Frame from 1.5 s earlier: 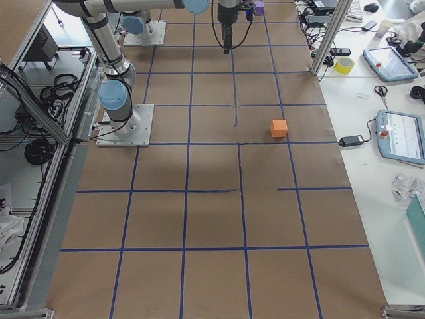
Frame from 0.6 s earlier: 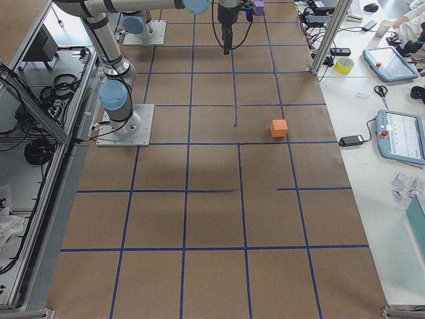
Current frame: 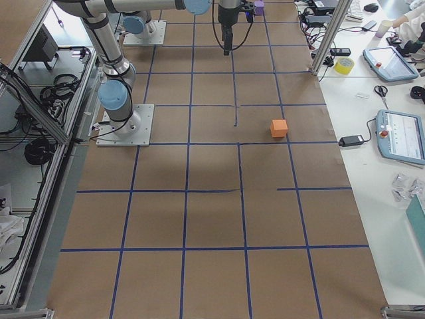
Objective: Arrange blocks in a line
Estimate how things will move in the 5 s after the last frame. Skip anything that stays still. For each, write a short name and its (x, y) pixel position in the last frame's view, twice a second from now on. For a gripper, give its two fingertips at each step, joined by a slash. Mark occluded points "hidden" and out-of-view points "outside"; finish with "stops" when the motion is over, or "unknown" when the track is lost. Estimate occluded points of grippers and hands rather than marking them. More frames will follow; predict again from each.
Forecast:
orange block: (279, 128) (279, 128) (279, 128) (279, 128) (279, 128) (279, 128) (279, 128) (279, 128) (279, 128) (278, 116) (276, 100)
robot's right gripper: (225, 42)/(226, 55) (225, 43)/(226, 56) (226, 46)/(228, 59) (235, 63)/(236, 75) (253, 79)/(255, 92) (272, 100)/(274, 114) (280, 112)/(283, 127) (280, 118)/(283, 132) (279, 122)/(281, 135) (281, 125)/(283, 133) (282, 108)/(284, 116)

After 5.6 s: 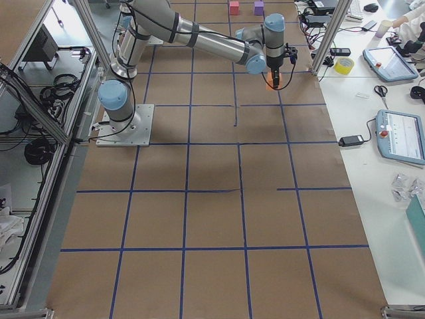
orange block: (274, 81) (266, 71) (257, 61) (255, 62) stops
robot's left gripper: outside outside outside outside outside outside outside outside/(235, 4) (237, 13)/(241, 21) (254, 29)/(258, 38) (258, 47)/(261, 56)
robot's right gripper: (274, 80)/(275, 87) (264, 66)/(264, 72) (258, 62)/(259, 68) (255, 63)/(256, 69) (254, 55)/(256, 65) (255, 46)/(257, 56) (262, 48)/(263, 60) (258, 48)/(260, 60) (250, 41)/(252, 53) stops

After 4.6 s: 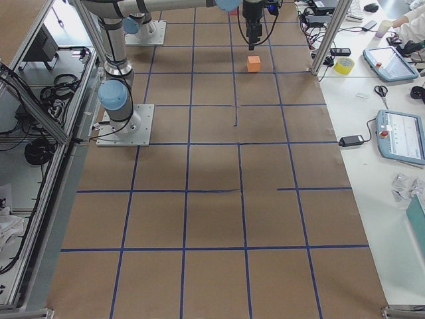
orange block: (254, 64) (254, 64) (254, 64) (254, 64) (254, 64) (254, 61) (255, 47) (256, 25) hidden hidden hidden
robot's left gripper: (256, 33)/(260, 42) (257, 48)/(260, 57) (256, 54)/(258, 63) (254, 59)/(256, 68) (253, 60)/(255, 69) (254, 60)/(255, 66) (255, 46)/(256, 51) (254, 22)/(255, 27) (246, 5)/(247, 9) stops

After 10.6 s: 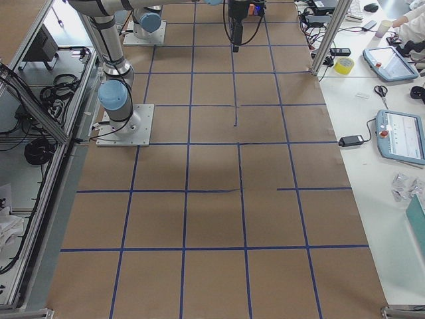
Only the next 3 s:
robot's right gripper: (234, 42)/(236, 52) (225, 48)/(227, 57) (224, 55)/(227, 62) (226, 54)/(229, 61) (234, 42)/(237, 53) (232, 35)/(236, 46) (230, 36)/(235, 47)

